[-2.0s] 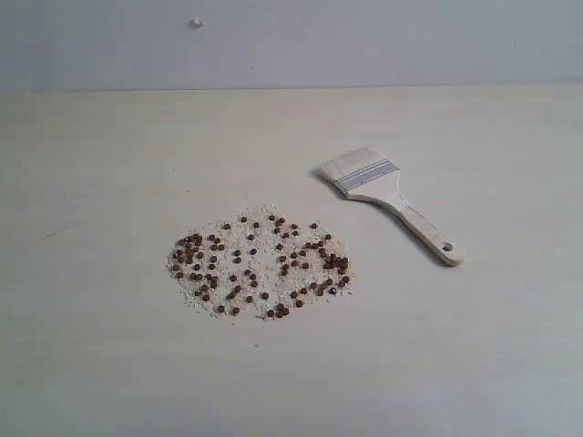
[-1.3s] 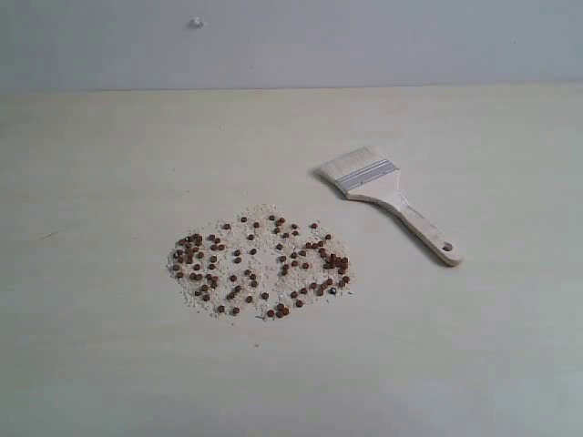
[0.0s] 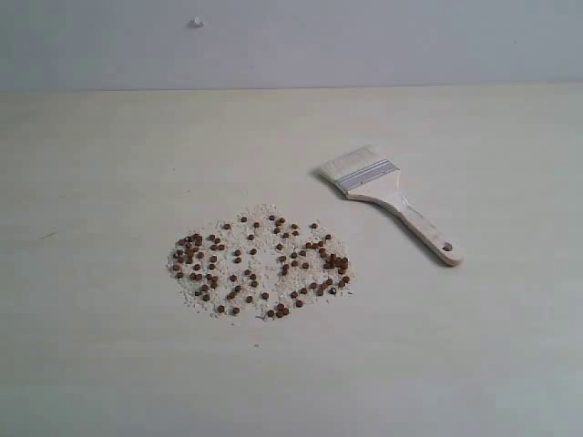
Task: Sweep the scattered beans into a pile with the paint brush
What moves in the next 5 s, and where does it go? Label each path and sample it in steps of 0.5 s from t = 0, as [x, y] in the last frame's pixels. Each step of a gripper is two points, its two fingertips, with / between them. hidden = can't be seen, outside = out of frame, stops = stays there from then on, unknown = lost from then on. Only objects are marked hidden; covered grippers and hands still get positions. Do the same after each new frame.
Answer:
wooden paint brush: [384, 197] [384, 197] [384, 197] [384, 197] [384, 197] [384, 197] [384, 197] [387, 188] [394, 164] [394, 160] [390, 148]
robot's right gripper: outside outside [481, 144]/[487, 143] [394, 191]/[425, 176] [381, 210]/[411, 197] [381, 211]/[411, 198] [389, 215]/[414, 203] [393, 211]/[410, 202] [399, 177]/[418, 168] [398, 174]/[417, 167] [390, 155]/[410, 150]

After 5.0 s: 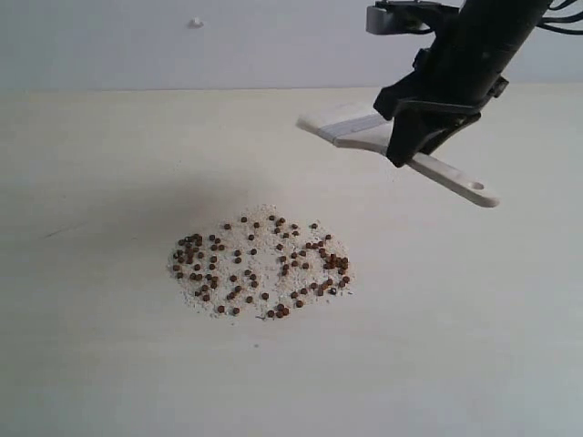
wooden paint brush: [390, 148] [363, 82] [352, 95] [345, 103] [341, 102] [338, 99] [312, 93] [219, 60] [196, 62] [206, 76] [247, 87]
robot's left gripper: outside outside/[61, 10] [259, 38]/[247, 100] [331, 57]/[312, 111] [343, 72]/[327, 117] [340, 81]/[336, 94] [306, 84]/[306, 97] [223, 68]/[230, 76] [208, 70]/[211, 76] [221, 94]/[223, 100] [257, 111]/[258, 119]
robot's right gripper: [390, 155]/[410, 150] [367, 96]/[388, 93] [360, 119]/[380, 116] [350, 116]/[369, 115] [348, 116]/[368, 114] [345, 111]/[365, 110] outside outside [270, 1]/outside [243, 37]/outside [237, 44]/[261, 10]

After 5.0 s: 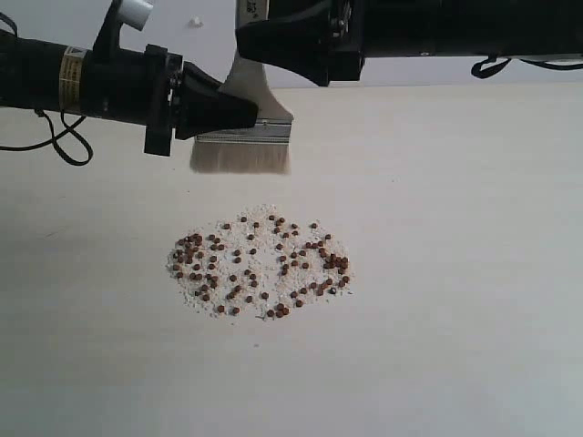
wooden paint brush: [247, 87] [266, 87] [267, 88] [275, 89] [352, 66] [412, 51] [431, 53] [451, 54] [469, 84] [362, 114] [222, 158]
robot's left gripper: [257, 111]/[258, 119] [276, 111]/[277, 119] [278, 112]/[278, 121] [299, 120]/[300, 129] [279, 69]/[289, 104] [209, 64]/[209, 64] outside outside outside outside outside
robot's right gripper: [237, 44]/[261, 10] [238, 50]/[258, 22] [246, 38]/[251, 31] [246, 44]/[250, 37] [322, 17]/[330, 11] [385, 7]/[395, 1] [419, 7]/[431, 1] outside outside [377, 9]/[387, 12] [218, 110]/[228, 111]

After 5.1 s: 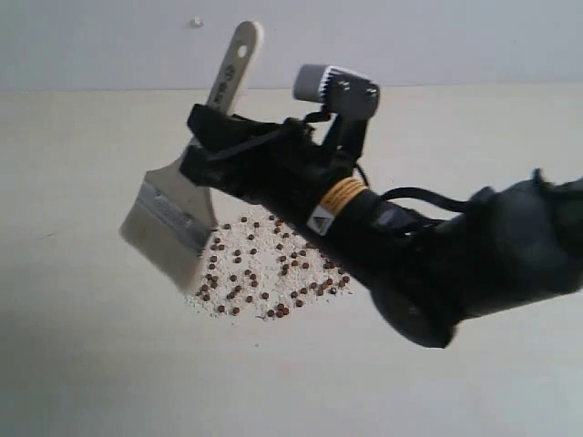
wooden paint brush: [192, 168] [146, 175] [181, 188] [182, 201] [149, 218] [179, 229] [222, 214] [183, 181] [196, 223] [221, 284] [246, 260]
brown beans and white grains: [261, 264] [261, 264] [267, 263] [271, 263] [272, 263] [274, 263] hidden [286, 262] stops
robot's right gripper: [185, 116]/[196, 117] [146, 129]/[158, 131] [178, 155]/[190, 155] [221, 125]/[232, 125] [141, 170]/[154, 170] [173, 189]/[184, 188] [222, 171]/[233, 168] [151, 126]/[164, 122] [171, 200]/[183, 191] [187, 240]/[196, 233] [227, 208]/[237, 203]

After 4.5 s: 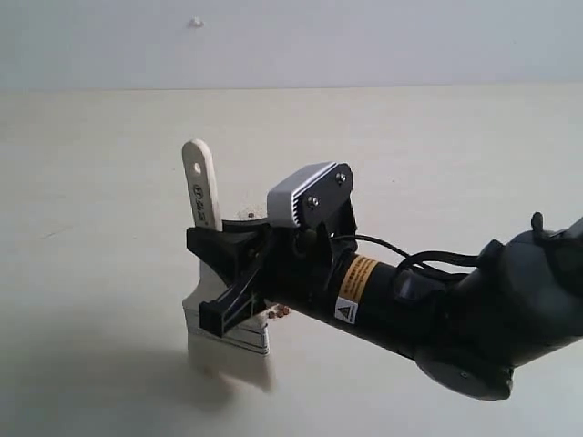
wooden paint brush: [221, 284] [246, 260] [271, 236] [322, 212] [430, 202] [338, 225] [296, 208] [309, 187] [321, 187] [310, 188] [299, 171]
robot's right gripper: [187, 240]/[196, 233] [227, 208]/[237, 203] [239, 186]/[249, 181] [289, 163]/[300, 157] [441, 158]/[456, 156] [322, 188]/[333, 186] [268, 161]/[279, 158] [316, 155]/[327, 151] [341, 154]/[352, 151] [305, 148]/[316, 144] [257, 142]/[268, 137]

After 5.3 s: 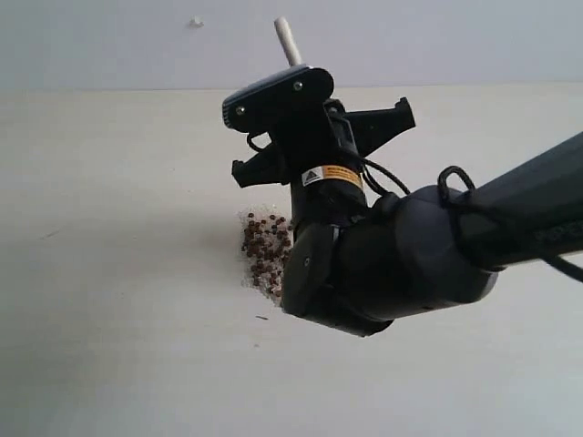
wooden paint brush: [322, 141] [311, 196] [299, 199] [321, 133] [329, 139] [310, 140] [290, 141] [266, 146] [288, 215] [268, 281] [270, 276]
robot's right gripper: [307, 102]/[319, 97] [310, 173]/[319, 167] [260, 166]/[270, 161] [310, 96]/[321, 91] [312, 115]/[322, 110] [281, 134]/[289, 129] [264, 121]/[273, 117] [241, 98]/[250, 91] [254, 201]/[255, 191] [214, 267]/[215, 257] [225, 267]/[225, 258]

